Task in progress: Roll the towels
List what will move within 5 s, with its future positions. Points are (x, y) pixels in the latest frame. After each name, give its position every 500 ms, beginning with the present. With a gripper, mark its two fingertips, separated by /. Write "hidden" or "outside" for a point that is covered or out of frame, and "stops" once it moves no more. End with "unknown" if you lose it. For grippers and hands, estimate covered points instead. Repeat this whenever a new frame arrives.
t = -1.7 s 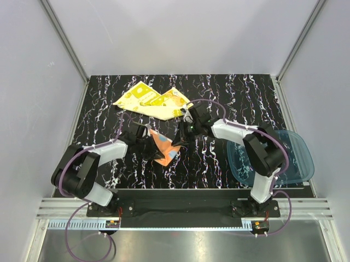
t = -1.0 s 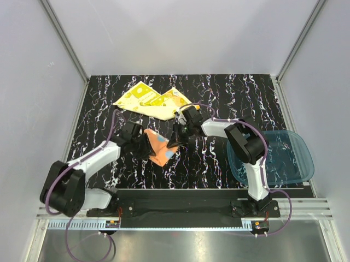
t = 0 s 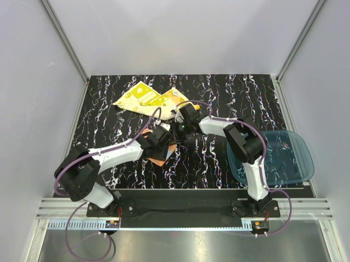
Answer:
orange towel with blue dots: (159, 148) (156, 151) (153, 153) (153, 154) (164, 158) (168, 160) (164, 160) (162, 159) (158, 160) (158, 161) (161, 162)
robot's left gripper: (156, 155)/(164, 157) (154, 160)/(164, 162) (157, 164)/(167, 167) (159, 166)/(170, 169) (165, 168)/(170, 170) (173, 170)/(176, 170) (171, 169)/(173, 169) (167, 168)/(169, 166) (167, 167)/(168, 165) (162, 169)/(167, 164) (154, 158)/(164, 157)
robot's right gripper: (166, 145)/(166, 145) (164, 142)/(164, 142) (165, 138)/(165, 138) (175, 133)/(175, 133) (182, 139)/(183, 140) (188, 146)/(191, 147) (186, 155)/(191, 157) (175, 161)/(182, 163) (169, 157)/(174, 159) (170, 157)/(171, 158) (172, 158)/(174, 158)

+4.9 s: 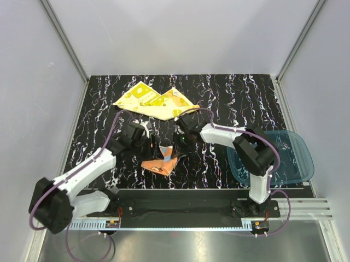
orange towel with blue dots: (161, 162) (162, 161) (162, 160) (161, 160) (162, 160) (170, 162) (178, 165) (178, 164) (177, 163) (175, 163) (173, 163)
robot's left gripper: (153, 159)/(163, 157) (162, 164)/(172, 167) (163, 165)/(174, 169) (163, 169)/(174, 173) (167, 168)/(170, 169) (175, 171)/(178, 173) (179, 175)/(181, 175) (176, 174)/(179, 174) (175, 174)/(178, 175) (166, 167)/(176, 171) (175, 170)/(186, 177)
robot's right gripper: (172, 158)/(174, 158) (172, 157)/(174, 157) (171, 158)/(173, 158) (167, 157)/(172, 157) (165, 155)/(175, 155) (190, 137)/(202, 141) (189, 148)/(198, 152) (180, 157)/(188, 161) (179, 160)/(179, 161) (185, 160)/(186, 160) (186, 162)/(187, 162)

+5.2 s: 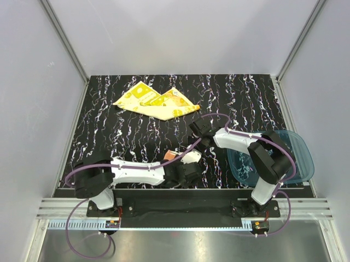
orange towel with blue dots: (173, 163) (172, 163) (172, 163) (171, 163) (171, 164) (170, 165) (163, 163) (163, 162) (167, 161) (170, 161) (170, 161)
robot's left gripper: (175, 171)/(186, 178) (178, 166)/(189, 173) (178, 170)/(188, 177) (180, 174)/(183, 175) (174, 174)/(177, 175) (167, 171)/(170, 171) (166, 170)/(167, 170) (165, 170)/(167, 169) (159, 170)/(167, 167) (167, 167)/(179, 171) (170, 169)/(181, 174)
robot's right gripper: (186, 162)/(187, 162) (186, 162)/(187, 162) (185, 162)/(187, 162) (185, 162)/(186, 162) (184, 159)/(195, 162) (184, 149)/(195, 152) (171, 161)/(180, 163) (166, 162)/(170, 163) (169, 161)/(171, 161) (176, 161)/(178, 162) (177, 162)/(179, 162)

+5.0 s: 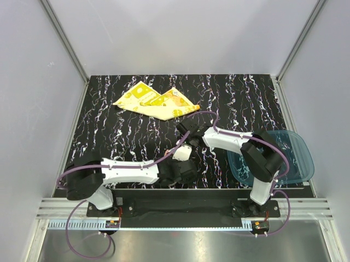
orange towel with blue dots: (170, 161) (170, 160) (170, 159) (172, 158) (171, 158) (169, 159) (187, 156) (233, 148) (246, 154) (234, 164) (223, 159)
translucent blue bin: (270, 157) (270, 157) (270, 157) (270, 157) (270, 157) (270, 157) (270, 157) (270, 157) (270, 157) (263, 159) (252, 157)
robot's left gripper: (170, 169)/(181, 174) (169, 171)/(176, 173) (171, 169)/(174, 169) (170, 168)/(173, 168) (170, 168)/(173, 167) (169, 168)/(171, 167) (163, 168)/(171, 166) (155, 164)/(165, 163) (152, 165)/(162, 165) stops
robot's right gripper: (177, 162)/(179, 162) (174, 161)/(180, 162) (178, 153)/(190, 154) (180, 150)/(190, 153) (169, 156)/(178, 159) (167, 159)/(171, 160) (177, 156)/(180, 156) (233, 146)/(236, 147) (246, 151)/(249, 151) (232, 162)/(236, 162) (221, 155)/(224, 155)

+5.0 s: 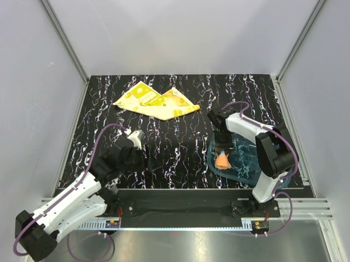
orange towel with blue dots: (223, 158) (222, 159) (222, 158) (224, 158) (228, 159) (233, 160) stops
yellow patterned towel: (155, 103) (155, 103) (155, 103) (155, 103) (155, 103) (155, 103) (155, 103) (157, 104) (176, 113) (181, 117) (181, 117)
translucent blue bin: (251, 157) (250, 158) (250, 158) (251, 158) (256, 158) (260, 157) stops
robot's left gripper: (150, 165)/(160, 165) (148, 162)/(158, 162) (137, 152)/(149, 152) (134, 150)/(147, 151) (134, 150)/(146, 150) (133, 150)/(146, 150) (133, 150)/(146, 150) (133, 150)/(146, 150) (131, 146)/(146, 144) (136, 119)/(150, 115) (138, 106)/(149, 101)
robot's right gripper: (221, 156)/(224, 156) (215, 158)/(226, 158) (202, 142)/(215, 142) (195, 153)/(204, 153) (207, 159)/(216, 159) (194, 111)/(201, 113) (191, 106)/(199, 110) (194, 109)/(194, 109) (211, 126)/(211, 126) (212, 133)/(212, 133) (210, 132)/(210, 132)

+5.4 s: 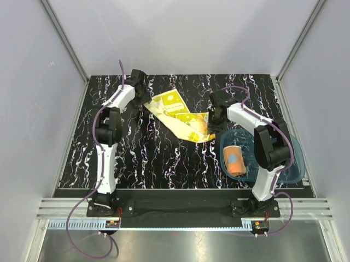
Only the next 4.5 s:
yellow patterned towel: (180, 117) (179, 117) (166, 108) (158, 133) (161, 163) (162, 151) (160, 138) stops
robot's left gripper: (139, 108)/(147, 103) (142, 105)/(142, 105) (123, 85)/(123, 85) (96, 115)/(96, 115) (106, 152)/(106, 152) (113, 131)/(113, 131) (105, 117)/(117, 114) (101, 153)/(113, 145) (108, 155)/(116, 147) (109, 160)/(115, 153)
robot's right gripper: (210, 133)/(210, 133) (209, 135)/(209, 135) (207, 110)/(207, 110) (217, 121)/(217, 121) (215, 141)/(215, 141) (204, 120)/(205, 120) (206, 106)/(219, 108) (211, 118)/(225, 121) (210, 123)/(223, 125) (210, 123)/(223, 125)

